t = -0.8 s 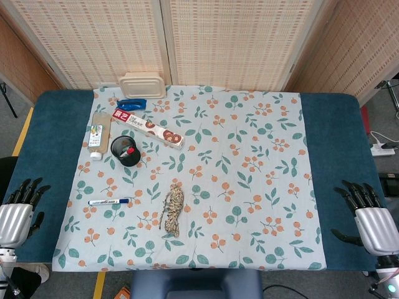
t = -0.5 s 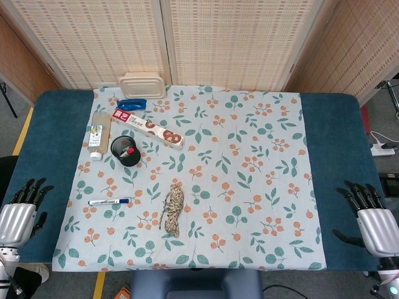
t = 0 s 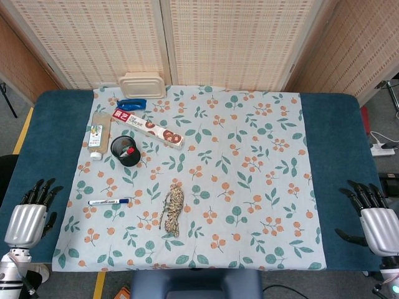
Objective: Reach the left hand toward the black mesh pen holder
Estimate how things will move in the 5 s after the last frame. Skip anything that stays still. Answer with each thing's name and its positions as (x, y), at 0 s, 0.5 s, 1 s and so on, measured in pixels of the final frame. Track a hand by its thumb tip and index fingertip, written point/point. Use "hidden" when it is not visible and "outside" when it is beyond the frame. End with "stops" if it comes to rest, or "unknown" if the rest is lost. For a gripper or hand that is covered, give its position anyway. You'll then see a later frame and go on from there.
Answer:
white marker with blue cap: (108, 202) (108, 202) (108, 202) (108, 202) (108, 203) (107, 203) (94, 184) (95, 152) (107, 129) (117, 142) (125, 152)
left robot hand: (55, 212)/(63, 187) (110, 214)/(118, 190) (113, 207)/(120, 190) (118, 204)/(123, 192) (122, 204)/(125, 194) (120, 202)/(123, 193) (103, 182)/(107, 174) (95, 150)/(100, 143) (101, 128)/(106, 122) (112, 139)/(116, 134) (115, 153)/(118, 130)

